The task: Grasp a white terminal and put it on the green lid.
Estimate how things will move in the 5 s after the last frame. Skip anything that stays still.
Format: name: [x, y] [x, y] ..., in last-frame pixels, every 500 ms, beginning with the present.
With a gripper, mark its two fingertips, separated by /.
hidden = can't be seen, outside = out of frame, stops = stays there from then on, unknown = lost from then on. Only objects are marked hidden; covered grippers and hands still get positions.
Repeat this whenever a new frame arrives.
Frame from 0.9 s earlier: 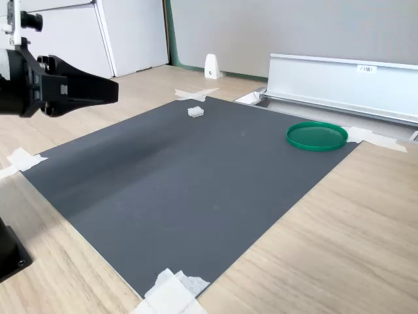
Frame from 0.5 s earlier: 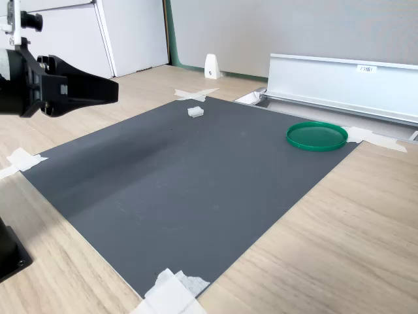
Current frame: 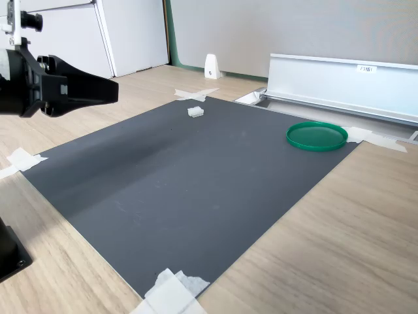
white terminal block: [195, 112] [195, 112] [195, 112] [195, 112] [195, 112] [195, 112] [195, 112] [195, 112] [197, 112] [196, 112] [240, 113]
gripper: [112, 91]/[112, 91] [112, 91]/[112, 91] [111, 92]/[111, 92] [127, 46]/[127, 46] [172, 62]/[172, 62] [178, 57]/[199, 55] [177, 93]/[211, 98] [177, 100]/[207, 108] [182, 107]/[209, 113] [189, 110]/[205, 113] [225, 102]/[244, 106]

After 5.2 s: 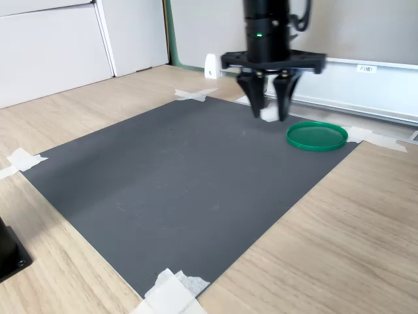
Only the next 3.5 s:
white terminal block: [270, 114] [315, 124] [312, 128] [307, 132] stops
gripper: [257, 111]/[279, 115] [304, 119]/[329, 123] [300, 125]/[325, 128] [291, 126]/[325, 131] [297, 42]/[333, 41] outside [138, 30]/[138, 30] [115, 73]/[115, 73]

